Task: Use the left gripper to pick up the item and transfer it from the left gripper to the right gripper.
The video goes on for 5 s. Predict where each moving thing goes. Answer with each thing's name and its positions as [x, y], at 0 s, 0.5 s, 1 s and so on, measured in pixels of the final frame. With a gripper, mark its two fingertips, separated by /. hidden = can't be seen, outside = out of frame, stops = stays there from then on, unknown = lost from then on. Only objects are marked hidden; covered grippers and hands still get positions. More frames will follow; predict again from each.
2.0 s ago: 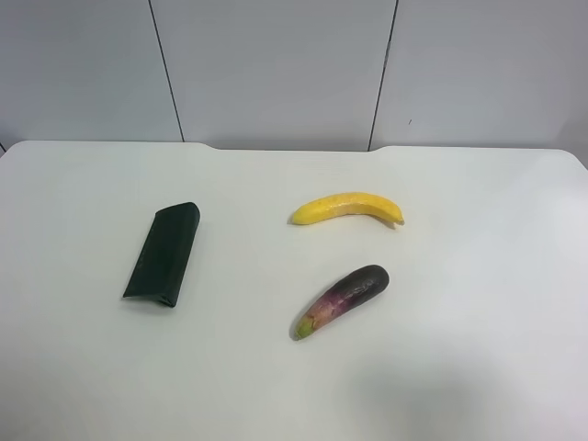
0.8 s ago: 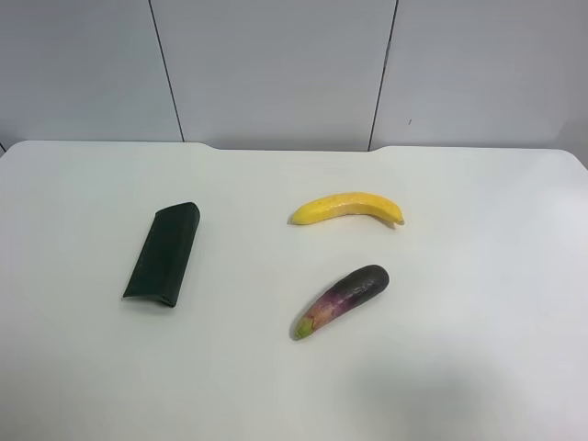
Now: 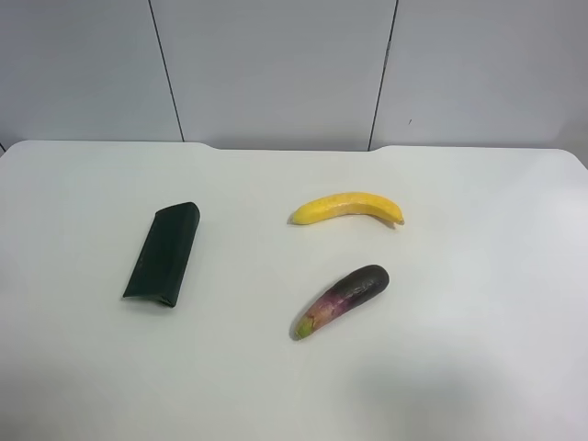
black glasses case: [164, 254] [164, 254] [164, 254] [164, 254] [164, 254] [164, 253] [165, 252] [165, 243] [176, 221] [241, 243] [267, 241]
left gripper: outside [17, 226]/[107, 225] [75, 247]/[154, 249] [114, 267]/[187, 271] [125, 279]/[195, 284] [131, 285]/[190, 289] [133, 286]/[180, 292] [128, 276]/[175, 283] [132, 253]/[175, 266] [189, 271]/[221, 293] [207, 261]/[230, 288]

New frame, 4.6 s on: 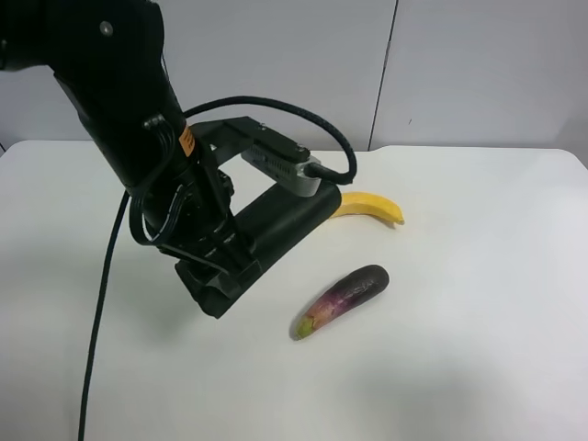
black glasses case: [260, 245] [270, 240] [280, 232] [290, 223] [301, 215] [316, 204] [335, 200] [361, 198] [380, 202] stops
left gripper: [205, 271]/[233, 296] [208, 257]/[229, 285] [216, 245]/[232, 275] [227, 237]/[243, 268] [238, 230]/[255, 262] [253, 220]/[270, 252] [269, 214]/[288, 248] [291, 211]/[310, 248] [306, 209]/[326, 249] [308, 207]/[328, 248] [318, 177]/[338, 258]
right gripper: outside outside outside outside outside [444, 156]/[491, 216] [405, 129]/[438, 205] [384, 119]/[409, 206] [385, 138]/[403, 201] [389, 154]/[401, 191] [389, 155]/[401, 192]

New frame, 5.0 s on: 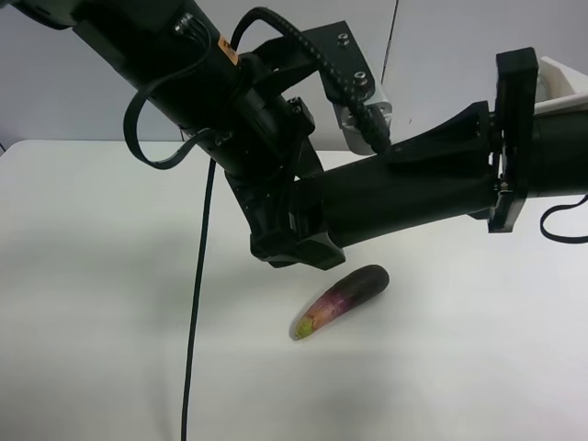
black glasses case: [379, 201] [377, 201] [377, 201] [377, 203] [377, 205] [382, 220] [384, 215] [402, 208] [442, 197] [518, 201] [541, 208]
left gripper: [322, 182]/[342, 261] [277, 123]/[295, 227] [118, 120]/[141, 227] outside outside outside outside outside outside outside outside
right gripper: [389, 155]/[401, 192] [389, 155]/[401, 192] [389, 155]/[401, 192] [389, 157]/[401, 194] [389, 159]/[401, 196] [391, 176]/[402, 211] [392, 174]/[404, 207] [405, 170]/[420, 200] [437, 161]/[457, 186] [512, 163]/[540, 181] [533, 173]/[565, 186]

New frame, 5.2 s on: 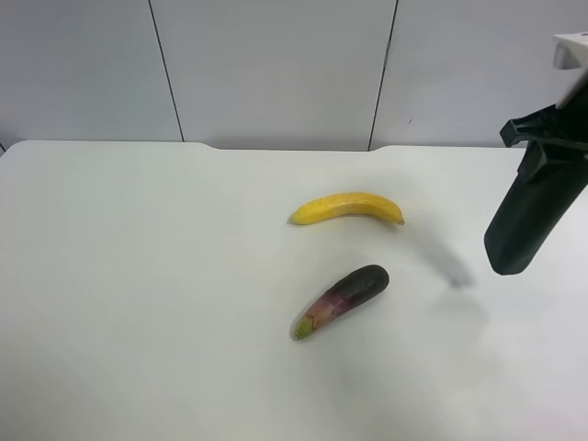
black glasses case: [535, 209] [503, 247] [502, 257] [499, 260] [504, 259] [505, 264] [493, 276] stops
right gripper: [524, 177]/[558, 188] [483, 217]/[524, 222] [480, 230]/[521, 233] [477, 233]/[518, 235] [458, 230]/[519, 229] [437, 224]/[510, 217] [417, 210]/[480, 200] [434, 195]/[501, 179] [533, 173]/[571, 157] outside outside

